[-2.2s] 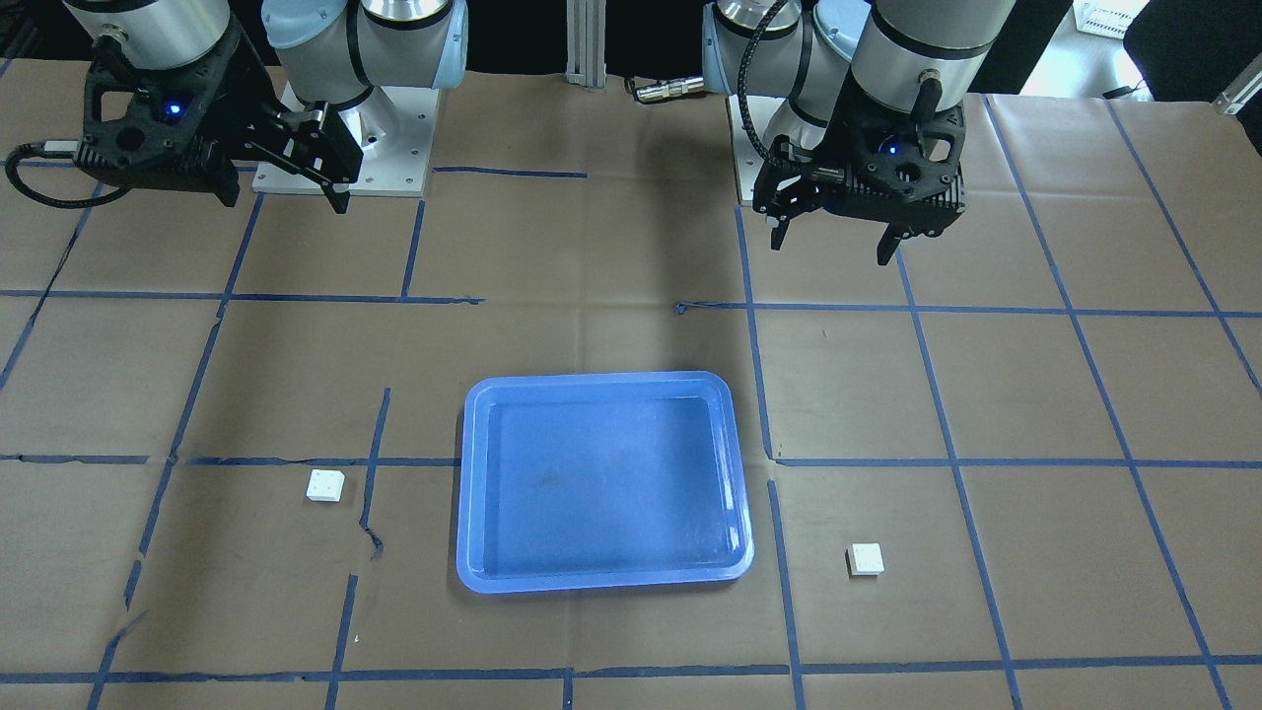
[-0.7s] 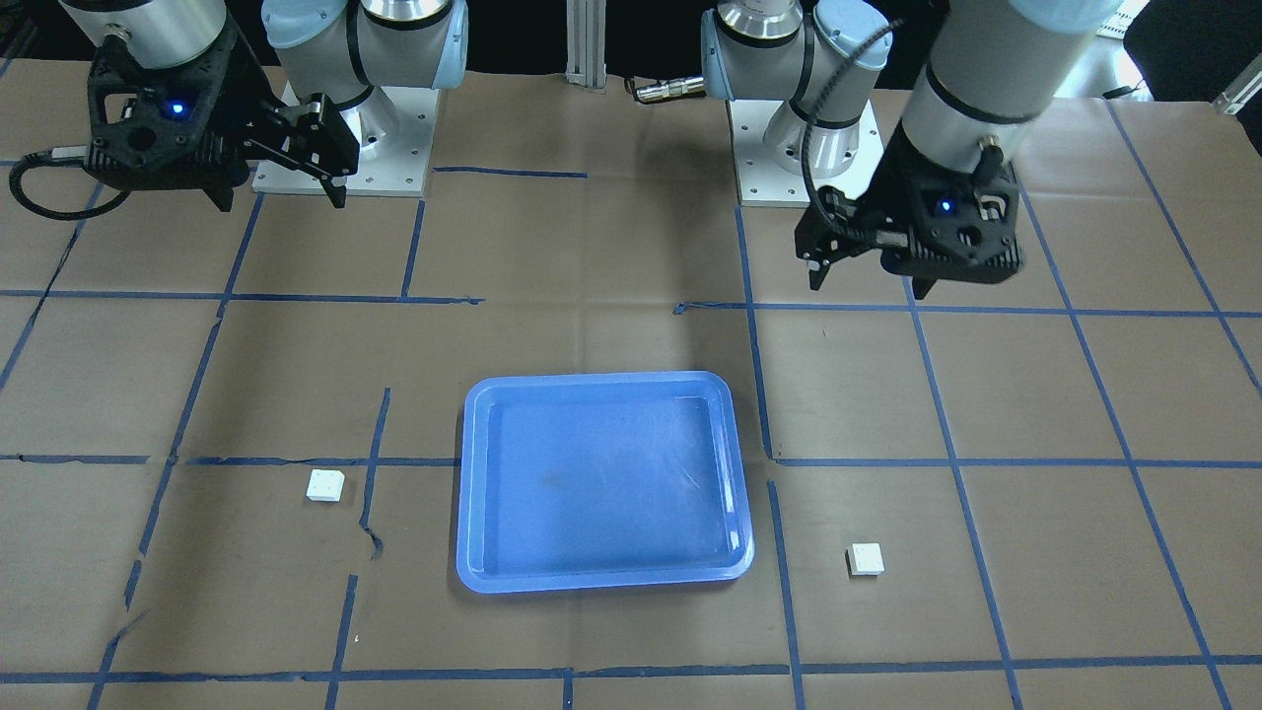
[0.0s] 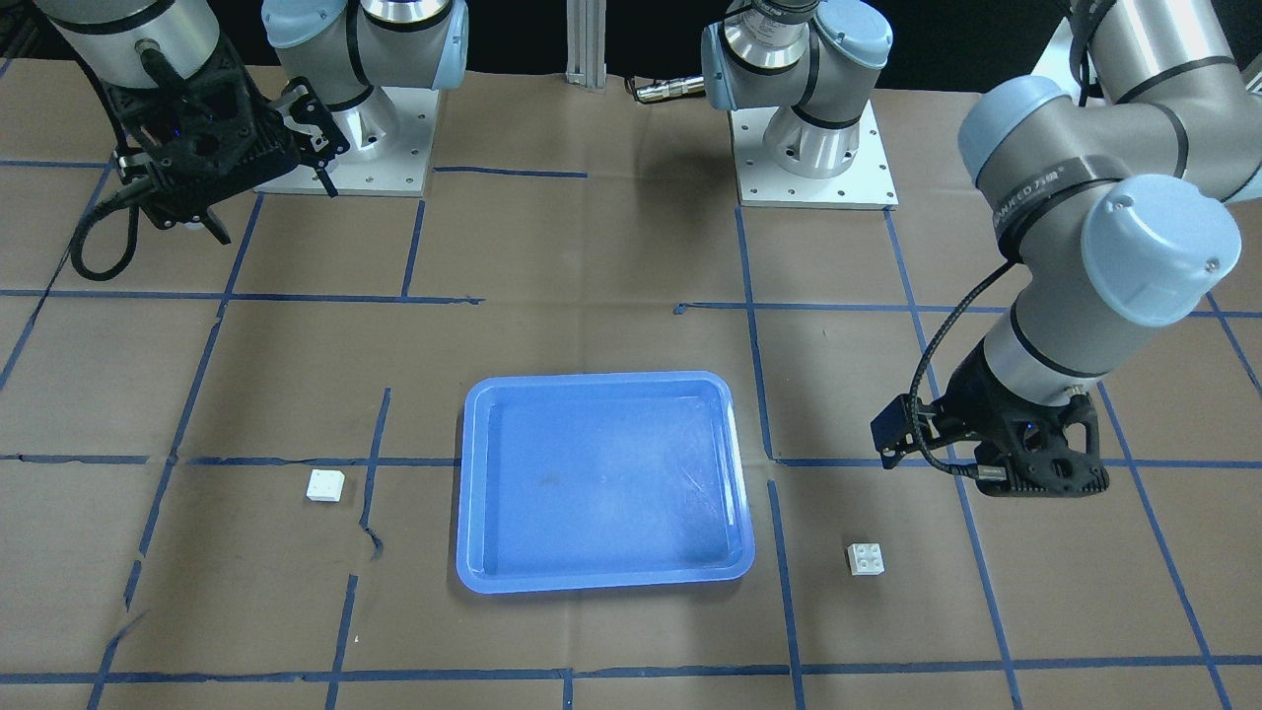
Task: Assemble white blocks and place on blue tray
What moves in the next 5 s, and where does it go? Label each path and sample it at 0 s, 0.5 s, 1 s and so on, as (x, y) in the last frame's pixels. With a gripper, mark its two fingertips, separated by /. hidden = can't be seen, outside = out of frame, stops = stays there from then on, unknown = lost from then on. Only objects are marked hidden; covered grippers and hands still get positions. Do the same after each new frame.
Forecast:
small white block: (325, 485) (325, 485) (325, 485) (325, 485) (325, 485) (325, 485) (325, 485) (325, 485) (316, 481) (301, 474) (309, 465)
small white block: (866, 560) (866, 560) (866, 560) (866, 560) (803, 544) (739, 527) hidden hidden hidden hidden (631, 467)
robot's left gripper: (966, 499)/(882, 498) (931, 546)/(855, 542) (911, 561)/(840, 557) (893, 566)/(846, 563) (869, 566)/(841, 562) (770, 551)/(745, 534) (663, 506)/(653, 480) (636, 483)/(634, 457) (626, 486)/(624, 456) (626, 483)/(621, 416) (677, 397)/(654, 326)
robot's right gripper: (313, 205)/(224, 262) (245, 274)/(195, 359) (224, 354)/(202, 442) (285, 415)/(267, 493) (316, 437)/(296, 509) (334, 435)/(318, 503) (333, 445)/(317, 512) (330, 453)/(315, 515) (328, 476)/(321, 503) (301, 488)/(293, 516) (311, 452)/(302, 480)

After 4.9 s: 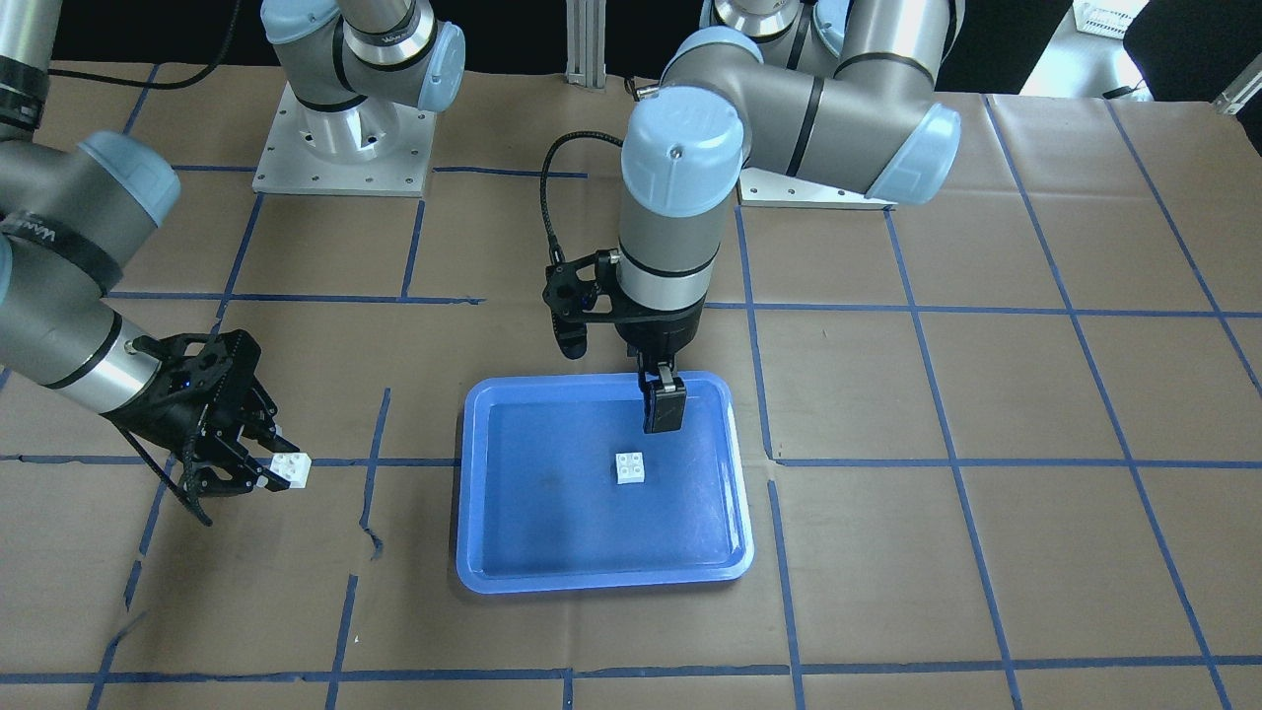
small white block: (290, 469) (369, 453) (450, 447) (532, 464) (590, 476) (593, 477) (597, 474) stops
robot's left gripper: (657, 424)/(640, 353) (763, 315)/(719, 246) (842, 285)/(766, 232) (868, 269)/(772, 244) (873, 249)/(776, 242) (876, 237)/(778, 230) stops
robot's right gripper: (300, 459)/(292, 487) (399, 433)/(394, 462) (518, 435)/(514, 462) (576, 455)/(574, 481) (593, 466)/(592, 491) (596, 467)/(594, 492) (601, 463)/(600, 488) stops

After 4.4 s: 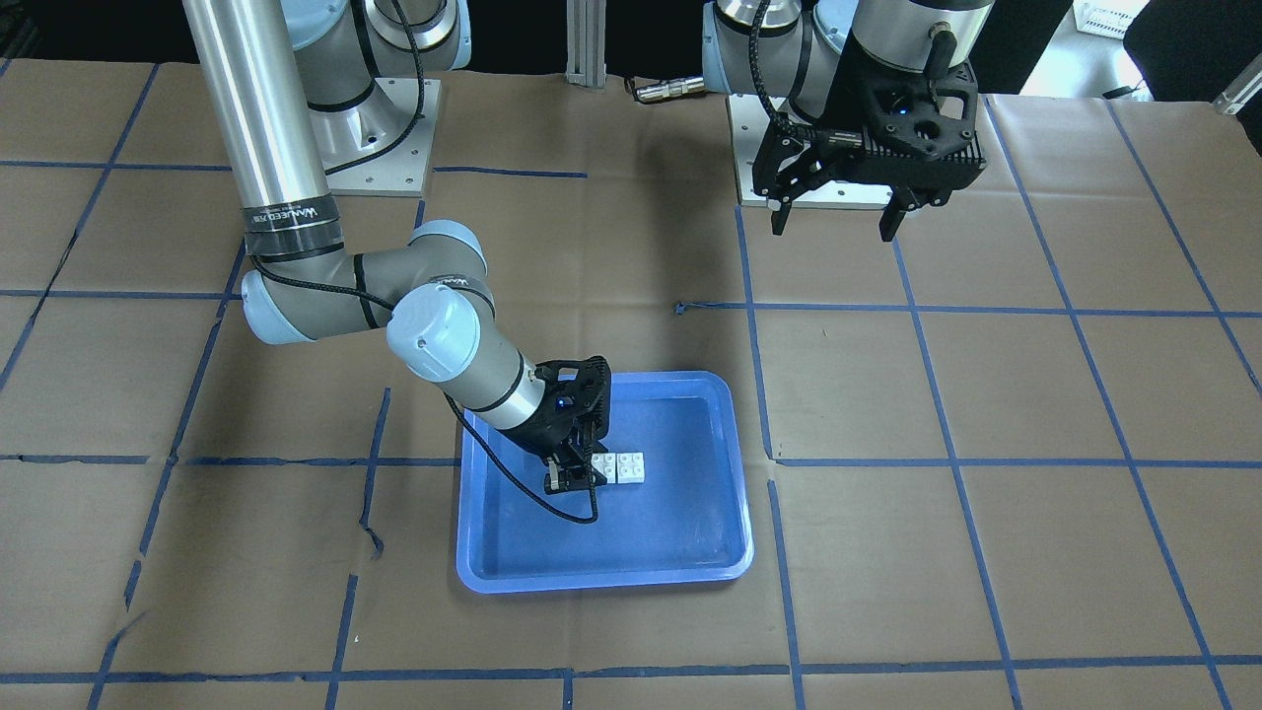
robot's right gripper: (604, 457)/(602, 481) (605, 456)/(603, 481) (606, 458)/(604, 483) (606, 459)/(604, 484) (606, 455)/(603, 486) (606, 453)/(603, 488) (605, 450)/(601, 491) (577, 418)/(561, 486) (503, 376)/(467, 444) (414, 350)/(350, 407) (349, 318)/(253, 348)

